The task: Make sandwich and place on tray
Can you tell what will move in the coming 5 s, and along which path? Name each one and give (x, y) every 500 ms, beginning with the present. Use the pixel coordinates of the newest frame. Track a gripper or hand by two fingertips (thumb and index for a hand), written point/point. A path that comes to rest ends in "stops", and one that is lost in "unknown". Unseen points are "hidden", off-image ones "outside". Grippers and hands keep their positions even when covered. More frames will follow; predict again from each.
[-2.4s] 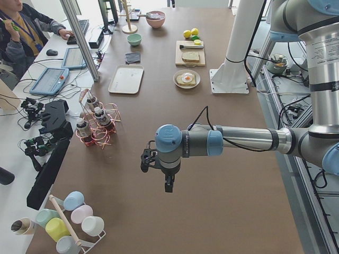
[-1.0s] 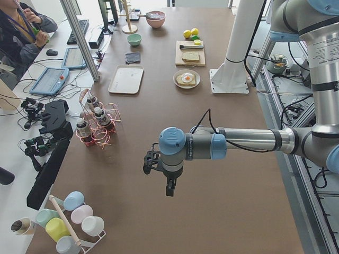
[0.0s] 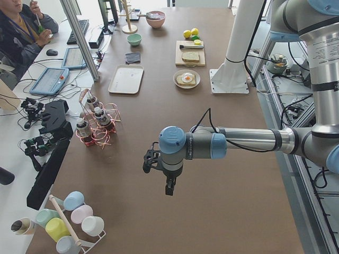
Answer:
rod with green handle: (37, 15) (38, 15) (40, 16) (40, 16) (40, 16) (42, 17) (44, 18) (44, 18) (42, 17) stops
hand on the left: (45, 31)/(51, 32) (47, 33)/(52, 34) (48, 35)/(53, 36) (48, 35)/(53, 36) (48, 36)/(53, 37) (50, 40)/(56, 40) (52, 44)/(59, 43) stops
robot's right gripper: (174, 10)/(173, 5) (173, 10)/(172, 6) (172, 13)/(172, 10) (172, 24)/(173, 21) (179, 41)/(180, 38) (187, 51)/(188, 48) (189, 55)/(190, 52) (190, 57)/(191, 54) (190, 58)/(191, 56) (190, 57)/(190, 56) (187, 55)/(187, 54)

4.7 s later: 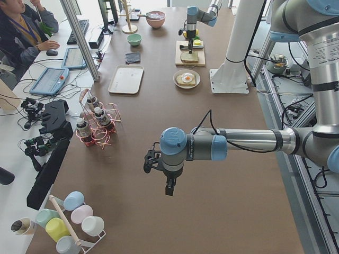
plain bread slice: (189, 57) (188, 60) (187, 63) (190, 74) (188, 75) (187, 76) (186, 77) hidden hidden hidden hidden
robot's left gripper: (170, 191)/(174, 172) (170, 191)/(174, 172) (169, 190)/(174, 171) (169, 189)/(173, 170) (169, 189)/(173, 170) (169, 189)/(173, 169) (166, 183)/(171, 164) (160, 147)/(163, 131) (164, 113)/(164, 99) (175, 94)/(176, 83) (182, 91)/(182, 82)
robot's right gripper: (189, 55)/(189, 55) (186, 56)/(186, 56) (188, 65)/(188, 65) (189, 72)/(189, 72) (188, 73)/(188, 73) (187, 74)/(187, 74) (186, 72)/(186, 71) (172, 56)/(174, 55) (165, 38)/(166, 36) (167, 28)/(167, 26) (169, 22)/(168, 19)

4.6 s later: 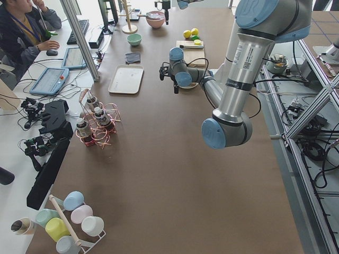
plain bread slice: hidden hidden hidden (184, 76) (176, 75) (169, 74) (154, 73) (135, 73) (127, 74) stops
round white plate: (186, 79) (186, 79) (186, 79) (184, 78) (177, 77) (170, 76) (155, 75) (136, 75) (128, 76) stops
bread slice with fried egg: hidden hidden hidden (183, 78) (176, 77) (169, 76) (154, 75) (135, 75) (127, 76) stops
robot's left gripper: (177, 93)/(177, 83) (183, 92)/(183, 83) (186, 91)/(186, 85) (186, 89)/(186, 88) (184, 87)/(184, 86) (170, 84)/(170, 84) (145, 82)/(145, 82) (130, 83)/(130, 83) (127, 85)/(127, 85) stops
robot's right gripper: (168, 27)/(167, 24) (169, 21)/(168, 19) (170, 20)/(170, 17) (171, 20)/(170, 17) (171, 19)/(170, 17) stops

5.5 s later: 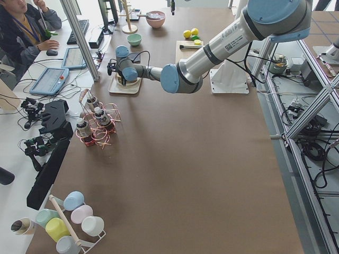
rod with green handle: (42, 17) (43, 18) (43, 18) (39, 19) (35, 20) (30, 21) (22, 22) (13, 22) (10, 25) (7, 28) (6, 29)
hand on the left: (53, 45)/(59, 43) (52, 41)/(57, 41) (50, 38)/(56, 39) (45, 39)/(51, 40) (40, 41)/(46, 42) (35, 42)/(41, 42) (30, 39)/(36, 39) (26, 37)/(33, 39) (22, 37)/(27, 37) (17, 37)/(22, 35) (16, 36)/(21, 34)
hand on the right: (37, 5)/(37, 2) (38, 5)/(37, 2) (38, 6)/(38, 2) (36, 9)/(36, 5) (34, 12)/(35, 8) (38, 18)/(40, 14) (61, 29)/(65, 24) (66, 32)/(71, 27) (66, 30)/(71, 25) stops
robot's left gripper: (125, 87)/(125, 84) (124, 91)/(125, 87) (129, 110)/(132, 103) (136, 150)/(143, 138) (150, 176)/(157, 159) (155, 182)/(161, 164) (159, 182)/(165, 163) stops
robot's right gripper: (173, 18)/(172, 16) (173, 19)/(172, 16) (173, 17)/(172, 14) (173, 13)/(172, 9) (173, 11)/(172, 7) stops

